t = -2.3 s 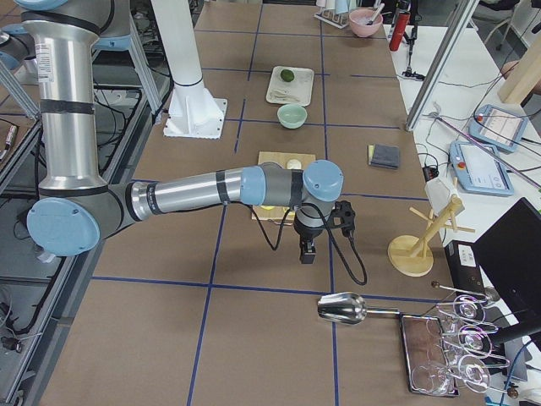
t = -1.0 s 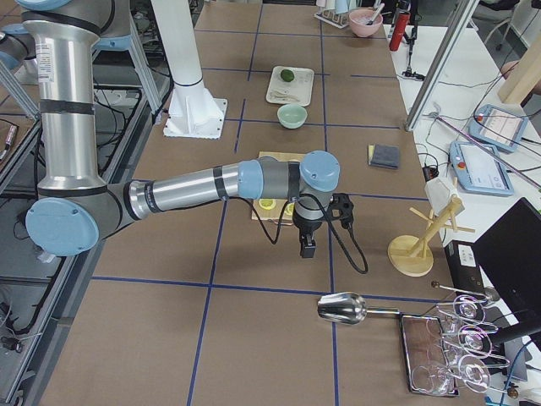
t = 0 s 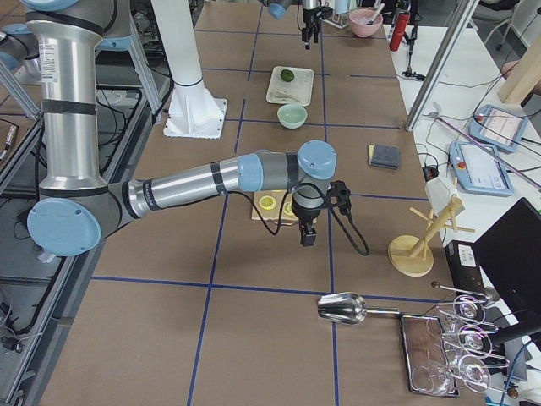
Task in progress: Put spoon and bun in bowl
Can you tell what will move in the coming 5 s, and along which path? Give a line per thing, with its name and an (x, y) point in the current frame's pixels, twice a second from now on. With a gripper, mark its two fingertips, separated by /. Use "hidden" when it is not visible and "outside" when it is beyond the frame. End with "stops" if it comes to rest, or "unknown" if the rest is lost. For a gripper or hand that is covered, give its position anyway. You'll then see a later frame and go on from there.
white spoon: (286, 94) (286, 94) (286, 94) (286, 94) (286, 94) (286, 93) (288, 96) (294, 103) (299, 109) (300, 117) hidden
robot's left gripper: (313, 46)/(305, 51) (298, 81)/(291, 88) (293, 89)/(287, 97) (294, 92)/(289, 98) (291, 95)/(288, 99) (290, 97)/(289, 98) (290, 94)/(290, 95) (299, 102)/(298, 102) (304, 109)/(304, 110) (310, 102)/(306, 110) (315, 86)/(310, 94)
robot's right gripper: (298, 215)/(304, 242) (296, 215)/(301, 243) (293, 216)/(299, 243) (291, 216)/(298, 242) (291, 216)/(297, 243) (291, 216)/(296, 243) (291, 216)/(297, 242) (291, 213)/(297, 240) (291, 213)/(297, 240) (291, 205)/(297, 231) (291, 174)/(293, 197)

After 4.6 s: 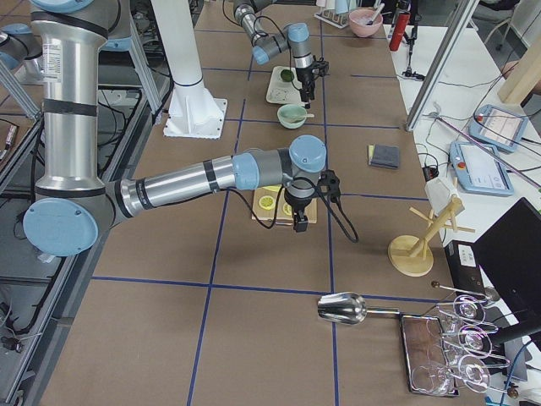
round white bun: hidden hidden (294, 166) (294, 166) (294, 166) (294, 165) (294, 165) (294, 162) (294, 137) (294, 116) (292, 117)
robot's left gripper: (311, 101)/(307, 108) (316, 84)/(311, 91) (320, 65)/(314, 73) (320, 64)/(313, 71) (320, 64)/(313, 71) (320, 64)/(313, 71) (320, 63)/(313, 71) (321, 62)/(314, 70) (319, 59)/(312, 66) (316, 55)/(309, 62) (316, 55)/(309, 62)
robot's right gripper: (291, 202)/(297, 228) (292, 171)/(293, 192) (291, 150)/(291, 167) (296, 152)/(295, 167) (295, 157)/(295, 172) (294, 159)/(293, 174) (294, 164)/(293, 170) (293, 160)/(293, 163) (295, 136)/(295, 140) (294, 111)/(293, 116) (292, 105)/(290, 111)

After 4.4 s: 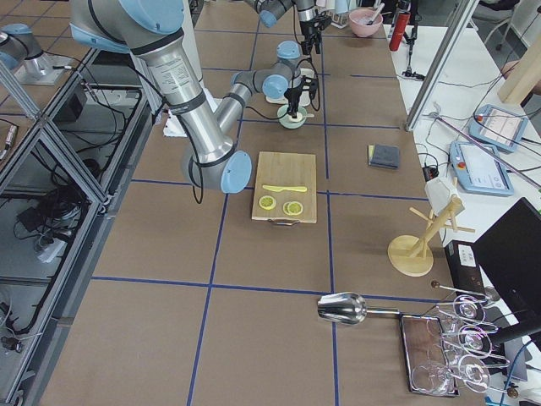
robot's left gripper: (316, 55)/(309, 62) (316, 55)/(309, 62) (316, 54)/(309, 62) (319, 45)/(311, 53) (326, 10)/(318, 19) outside outside outside outside stops
robot's right gripper: (295, 115)/(294, 118) (292, 106)/(290, 111) (291, 104)/(288, 112) (293, 105)/(288, 120) (303, 138)/(301, 157) (301, 192)/(304, 215) (289, 222)/(293, 248) (289, 235)/(294, 262) (289, 237)/(294, 265) stops

